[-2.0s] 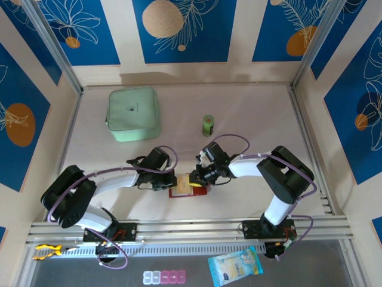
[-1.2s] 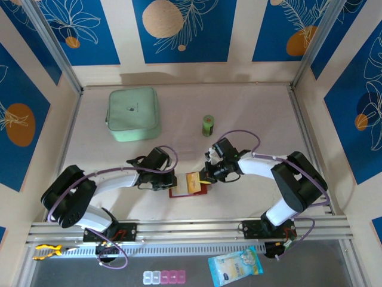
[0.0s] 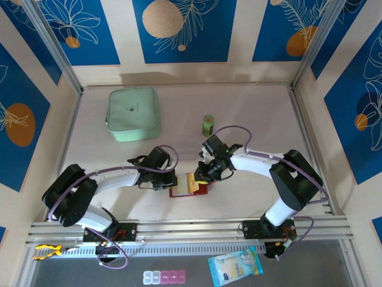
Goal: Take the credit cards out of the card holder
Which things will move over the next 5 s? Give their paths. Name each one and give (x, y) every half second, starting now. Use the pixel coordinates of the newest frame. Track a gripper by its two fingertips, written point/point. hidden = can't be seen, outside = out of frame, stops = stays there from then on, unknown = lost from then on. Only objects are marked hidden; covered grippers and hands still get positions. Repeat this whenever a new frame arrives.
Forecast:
gold credit card: (193, 182) (196, 176) (195, 157) (192, 155) (189, 153) (186, 151) stops
robot's left gripper: (176, 185)/(176, 185) (175, 185)/(176, 185) (171, 181)/(173, 180) (158, 182)/(163, 180) (150, 183)/(155, 181) (150, 183)/(155, 181) (150, 184)/(154, 181) (150, 184)/(154, 181) (154, 183)/(158, 181) (163, 184)/(165, 182) (168, 185)/(169, 185)
robot's right gripper: (196, 181)/(198, 181) (199, 177)/(200, 177) (200, 158)/(200, 158) (193, 142)/(193, 142) (189, 142)/(189, 141) (188, 149)/(188, 149) (187, 153)/(187, 151) (186, 148)/(186, 145) (184, 141)/(184, 139) (182, 155)/(183, 154) (181, 169)/(183, 168)

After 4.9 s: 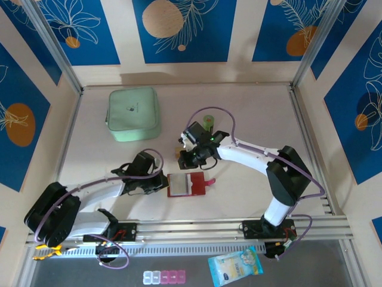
robot's left gripper: (168, 185)/(168, 185) (168, 187)/(168, 187) (168, 187)/(168, 187) (167, 188)/(167, 188) (167, 187)/(167, 187) (167, 184)/(167, 184) (173, 180)/(176, 178) (174, 182)/(177, 181) (175, 182)/(177, 181) (176, 181)/(178, 180) (181, 176)/(187, 174)
robot's right gripper: (181, 167)/(182, 167) (181, 177)/(186, 177) (177, 177)/(183, 178) (177, 182)/(183, 183) (179, 183)/(185, 184) (182, 183)/(188, 184) (182, 184)/(187, 185) (182, 184)/(187, 185) (182, 184)/(187, 185) (183, 182)/(188, 182) (191, 176)/(195, 177)

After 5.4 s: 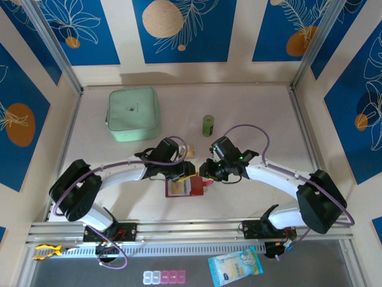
robot's left gripper: (188, 177)/(195, 174) (191, 178)/(198, 175) (184, 176)/(190, 174) (169, 183)/(172, 181) (168, 187)/(170, 186) stops
robot's right gripper: (201, 174)/(206, 176) (205, 175)/(210, 176) (198, 177)/(203, 179) (186, 180)/(191, 180) (183, 182)/(187, 183) stops

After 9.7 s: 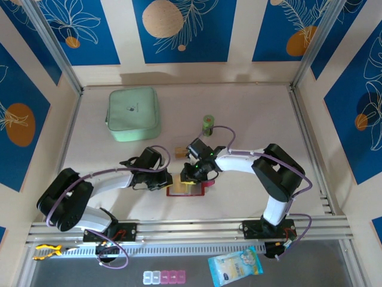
gold credit card: (180, 184) (181, 184) (182, 184) (183, 184) (183, 184) (183, 184) (186, 183) (188, 173) (189, 160) (189, 150) (187, 150)
robot's left gripper: (170, 184)/(171, 183) (168, 185)/(170, 184) (174, 182)/(175, 182) (174, 184)/(175, 184) (174, 184)/(175, 183) (174, 184)/(175, 183) (174, 184)/(175, 184) (172, 185)/(173, 184) (165, 178)/(168, 177) (160, 177)/(163, 175) (157, 179)/(161, 177)
robot's right gripper: (183, 181)/(187, 181) (185, 178)/(189, 178) (186, 179)/(190, 180) (187, 182)/(192, 183) (186, 182)/(190, 183) (186, 184)/(188, 185) (191, 183)/(192, 183) (196, 180)/(196, 180) (193, 161)/(193, 161) (193, 147)/(193, 147) (190, 141)/(190, 140)

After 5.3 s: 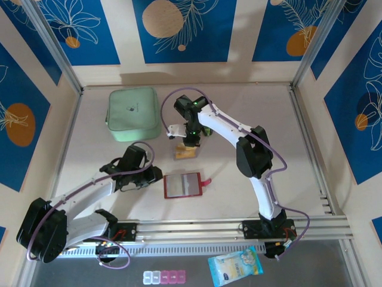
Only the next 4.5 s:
robot's left gripper: (157, 179)/(161, 177) (158, 180)/(162, 177) (164, 180)/(166, 179) (166, 183)/(166, 183) (165, 186)/(165, 186) (165, 186)/(165, 186) (165, 186)/(165, 186) (165, 185)/(165, 185) (165, 185)/(165, 185) (165, 180)/(167, 179)
robot's right gripper: (190, 145)/(190, 145) (189, 148)/(189, 145) (188, 153)/(189, 150) (186, 163)/(187, 163) (189, 174)/(190, 174) (181, 180)/(185, 181) (175, 183)/(179, 183) (178, 185)/(182, 185) (182, 184)/(185, 185) (183, 185)/(186, 185)

